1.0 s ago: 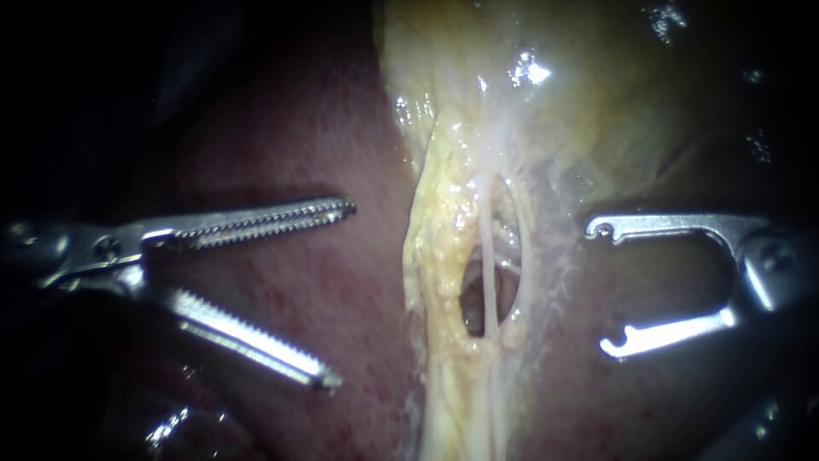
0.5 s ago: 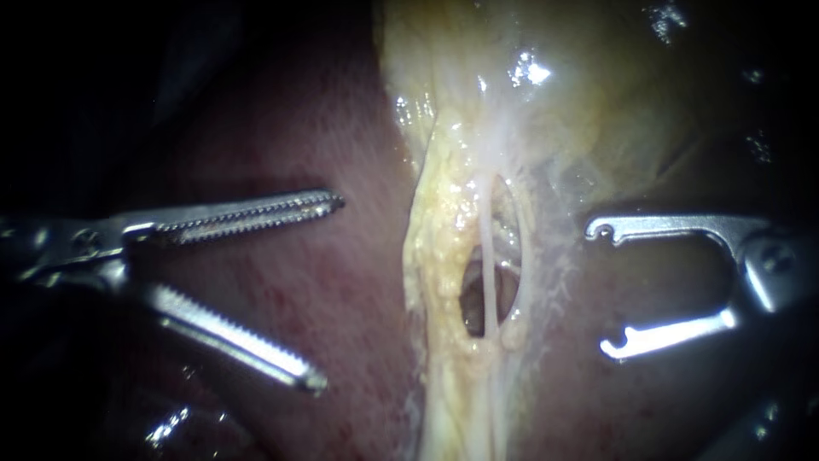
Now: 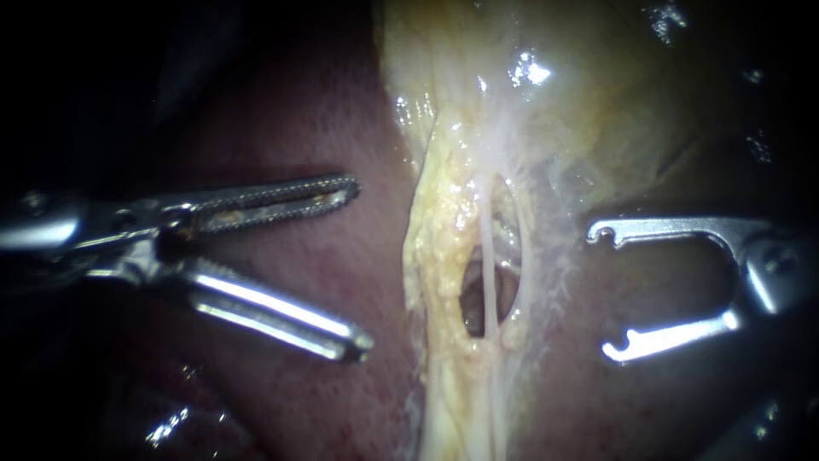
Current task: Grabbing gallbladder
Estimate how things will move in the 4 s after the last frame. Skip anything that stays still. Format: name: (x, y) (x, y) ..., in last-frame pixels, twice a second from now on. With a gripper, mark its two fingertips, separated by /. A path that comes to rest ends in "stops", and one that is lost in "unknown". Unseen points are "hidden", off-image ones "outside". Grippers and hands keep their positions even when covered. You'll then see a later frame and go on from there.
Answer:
left gripper: (356, 187)/(370, 347) (396, 188)/(418, 309) (437, 189)/(465, 270) (437, 190)/(459, 247) (398, 208)/(414, 264) (417, 199)/(435, 252) (433, 199)/(447, 243) (449, 202)/(457, 234) (458, 204)/(463, 229)

